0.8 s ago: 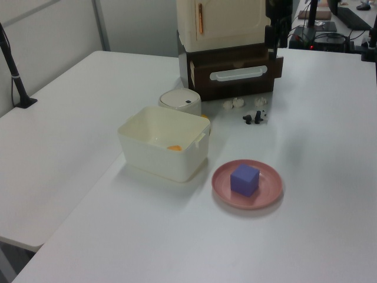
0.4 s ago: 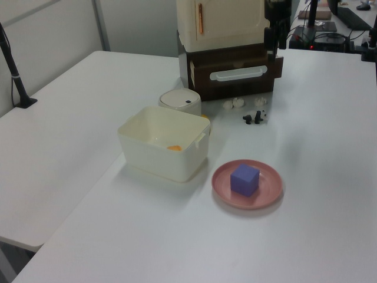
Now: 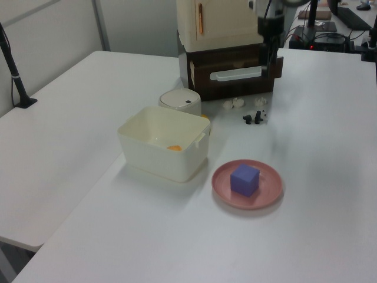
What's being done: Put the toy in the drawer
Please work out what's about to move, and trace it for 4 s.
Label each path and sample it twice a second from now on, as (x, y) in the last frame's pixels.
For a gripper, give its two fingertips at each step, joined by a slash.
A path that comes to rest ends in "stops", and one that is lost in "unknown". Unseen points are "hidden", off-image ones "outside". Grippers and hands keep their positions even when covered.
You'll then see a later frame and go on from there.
black and white panda toy: (255, 117) (255, 117) (254, 105) (253, 80) (250, 45) (248, 60) hidden hidden hidden
gripper: (273, 63)/(265, 75) (258, 104)/(253, 118) (257, 115)/(255, 123) (255, 78)/(252, 84) (255, 37)/(252, 43) (252, 51)/(248, 61) (258, 47)/(250, 59) (271, 58)/(263, 69) (276, 57)/(268, 68)

